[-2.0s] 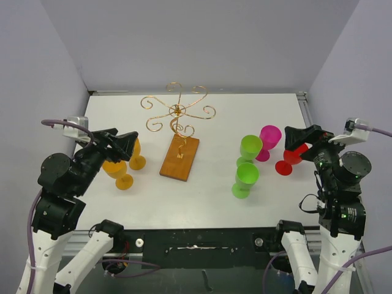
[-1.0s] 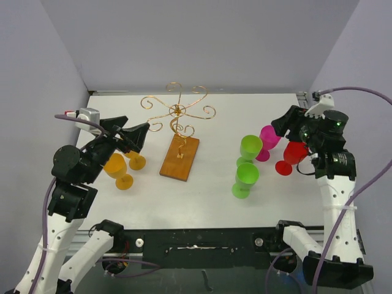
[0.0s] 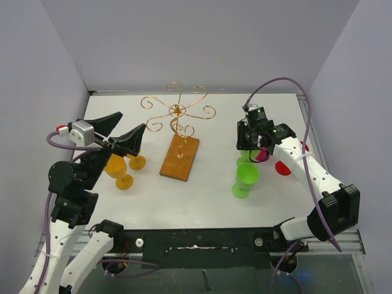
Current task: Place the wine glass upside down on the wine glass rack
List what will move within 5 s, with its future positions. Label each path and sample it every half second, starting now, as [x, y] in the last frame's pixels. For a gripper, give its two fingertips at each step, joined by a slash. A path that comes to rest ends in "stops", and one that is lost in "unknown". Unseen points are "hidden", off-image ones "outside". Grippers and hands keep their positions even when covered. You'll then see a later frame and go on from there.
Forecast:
green wine glass: [249, 151] [248, 150] [247, 139] [246, 94] [222, 73] [189, 75] [174, 82] [172, 82] [170, 82] [155, 82] [138, 80]
robot's left gripper: [123, 111]/[144, 121] [125, 112]/[145, 122] [129, 109]/[148, 119] [140, 99]/[155, 106] [162, 90]/[168, 88] [164, 78]/[163, 74] [158, 78]/[157, 73] [154, 73]/[153, 71] [154, 73]/[153, 71] [152, 71]/[152, 70] [139, 67]/[139, 67]
robot's right gripper: [239, 146]/[244, 146] [241, 146]/[242, 146] [238, 141]/[238, 141] [244, 95]/[244, 95] [228, 80]/[228, 80] [186, 95]/[186, 95] [177, 97]/[177, 97] [175, 99]/[175, 99] [171, 100]/[171, 100] [169, 102]/[169, 102] [165, 112]/[177, 102]

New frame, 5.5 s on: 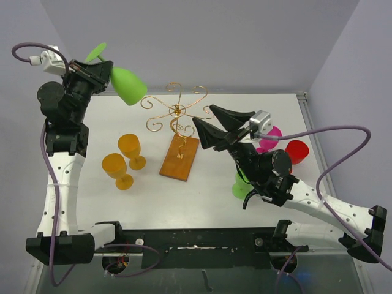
green wine glass: [121, 78] [119, 117] [134, 123] [141, 127] [148, 126] [151, 123] [155, 121] [156, 117] [155, 114] [152, 114] [151, 114]
robot's left gripper: [109, 61]/[109, 61] [115, 107]/[115, 107] [132, 112]/[133, 112] [142, 117]/[142, 117] [150, 115]/[151, 115] [154, 116]/[154, 116] [161, 114]/[161, 114] [157, 107]/[158, 107] [155, 103]/[156, 103] [152, 102]/[153, 102] [152, 103]/[152, 103]
robot's right gripper: [196, 116]/[209, 106] [208, 123]/[221, 115] [206, 124]/[219, 116] stops

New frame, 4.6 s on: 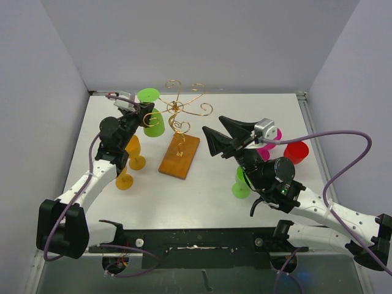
green wine glass: [245, 180] [245, 180] [245, 180] [245, 180] [245, 180] [245, 180] [245, 180] [245, 179] [244, 170] [240, 142] [230, 112]
robot's left gripper: [151, 102]/[152, 102] [151, 102]/[152, 102] [147, 100]/[148, 100] [145, 106]/[146, 106] [145, 111]/[150, 113] [132, 120]/[142, 122] [117, 127]/[132, 127] [135, 138]/[147, 143] [138, 141]/[150, 148] [142, 120]/[151, 128] [140, 106]/[146, 115]
robot's right gripper: [206, 125]/[219, 117] [206, 125]/[219, 118] [207, 126]/[220, 118] [207, 126]/[220, 118] [206, 129]/[218, 122] [207, 140]/[220, 134] [222, 154]/[236, 153] [231, 172]/[238, 172] [235, 171]/[235, 171] [239, 130]/[239, 130] [239, 105]/[239, 105]

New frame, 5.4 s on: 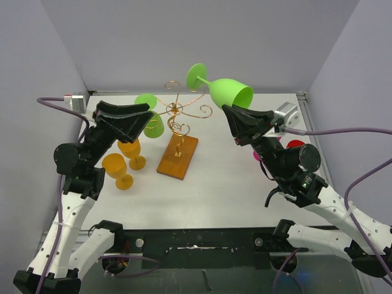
green wine glass: [223, 90] [178, 96] [156, 102] [151, 104] [147, 107] [143, 110] [140, 113] [139, 128] [144, 143] [146, 145] [147, 147]
robot's left gripper: [148, 104]/[151, 110] [144, 101]/[143, 105] [135, 97]/[131, 97] [131, 95]/[129, 95] [126, 94]/[125, 94] [124, 94]/[124, 94] [129, 92]/[129, 92] [138, 115]/[138, 115] [148, 134]/[148, 134] [148, 134]/[148, 134] [149, 138]/[149, 138]
robot's right gripper: [225, 103]/[225, 103] [185, 113]/[185, 113] [167, 119]/[167, 119] [160, 124]/[160, 124] [153, 129]/[153, 129] [151, 142]/[156, 133] [170, 143]/[182, 125] [160, 129]/[175, 112] [151, 127]/[164, 117] [151, 128]/[159, 124] [149, 130]/[150, 129]

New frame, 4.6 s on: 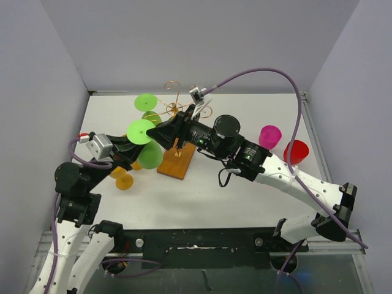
green wine glass: [146, 145] [147, 147] [151, 143] [157, 138] [163, 133] [167, 128] [165, 128] [164, 126] [164, 127] [158, 131] [157, 132]
robot's left gripper: [149, 135]/[149, 135] [148, 139]/[148, 139] [141, 142]/[148, 149] [128, 142]/[138, 146] [119, 135]/[128, 136] [106, 139]/[115, 136] stops
robot's right gripper: [148, 130]/[156, 126] [149, 130]/[149, 130] [152, 129]/[152, 130] [162, 124]/[162, 124] [165, 119]/[165, 119] [167, 111]/[167, 111] [164, 111]/[164, 111] [161, 110]/[161, 110] [160, 110]/[160, 110] [154, 113]/[154, 113] [151, 116]/[151, 116]

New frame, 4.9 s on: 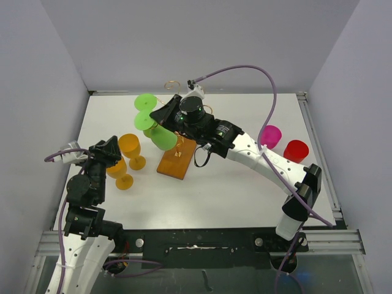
magenta wine glass: [268, 142] [268, 142] [268, 142] [268, 142] [268, 142] [268, 142] [268, 142] [268, 142] [268, 142] [266, 142] [264, 110]
robot's left gripper: [104, 139]/[114, 135] [104, 139]/[114, 135] [104, 139]/[113, 135] [104, 140]/[113, 136] [104, 140]/[113, 136] [103, 139]/[114, 135] [93, 127]/[109, 127] [105, 127]/[121, 130] [104, 123]/[121, 126] [113, 117]/[130, 122] [134, 109]/[150, 119]
robot's right gripper: [152, 115]/[152, 115] [154, 118]/[154, 118] [156, 118]/[156, 118] [161, 118]/[162, 119] [159, 116]/[165, 118] [164, 113]/[174, 114] [218, 126]/[232, 127] [263, 126]/[275, 130] [259, 136]/[264, 137] [261, 134]/[261, 134] [263, 107]/[263, 107]

